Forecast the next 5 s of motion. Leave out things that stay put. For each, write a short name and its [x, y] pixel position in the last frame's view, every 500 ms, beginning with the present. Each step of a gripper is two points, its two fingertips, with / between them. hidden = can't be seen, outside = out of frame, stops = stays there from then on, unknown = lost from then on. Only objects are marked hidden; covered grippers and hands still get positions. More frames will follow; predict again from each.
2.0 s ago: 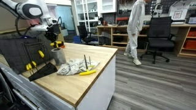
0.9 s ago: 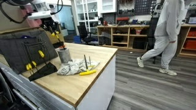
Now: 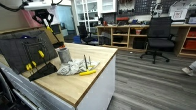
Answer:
large yellow T-handle hex key: [52, 33] [47, 35] [45, 39] [47, 46] stops
gripper: [51, 28]/[48, 28] [45, 29]/[42, 30] [44, 33]/[40, 34] [46, 40]/[43, 40] stops

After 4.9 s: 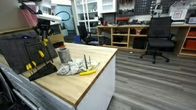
large yellow T-handle hex key: [47, 47] [42, 47] [42, 47] [42, 47] [43, 48] [43, 49] [44, 50] stops
gripper: [47, 41]/[43, 41] [41, 41]/[38, 41] [41, 42]/[38, 42] [41, 42]/[38, 42] [42, 42]/[39, 42] [42, 43]/[39, 43] [43, 44]/[40, 44] [44, 46]/[41, 46] stops

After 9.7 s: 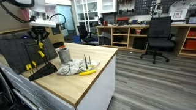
large yellow T-handle hex key: [43, 50] [43, 50] [43, 51] [43, 51] [44, 51] [44, 51] [44, 51] [44, 51] [45, 51] [45, 53] [45, 53]
gripper: [42, 44]/[39, 44] [43, 44]/[39, 45] [43, 45]/[39, 46] [43, 46]/[39, 46] [43, 46]/[40, 46] [43, 46]/[40, 46] [43, 46]/[40, 46] [43, 46]/[40, 46] [44, 46]/[41, 46] [45, 48]/[42, 49] [45, 48]/[41, 49]

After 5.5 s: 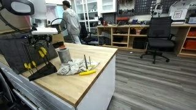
small yellow T-handle hex key: [27, 68] [20, 101] hidden hidden hidden hidden hidden hidden hidden hidden hidden
gripper: [47, 47]/[36, 49] [47, 46]/[33, 48] [43, 46]/[29, 47] [35, 56]/[22, 56] [28, 64]/[24, 64] [34, 68]/[34, 68] [37, 75]/[37, 75] [35, 76]/[30, 76] [40, 74]/[30, 74] [44, 77]/[34, 77] [46, 76]/[45, 76]

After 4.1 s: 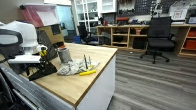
gripper: [42, 74]/[29, 75] [44, 77]/[37, 77] [47, 75]/[47, 75] [52, 75]/[52, 75] [53, 70]/[52, 70] [53, 69]/[53, 69] [53, 75]/[53, 75] [42, 68]/[42, 68] [24, 52]/[24, 52] [16, 46]/[16, 46] [7, 53]/[7, 53]

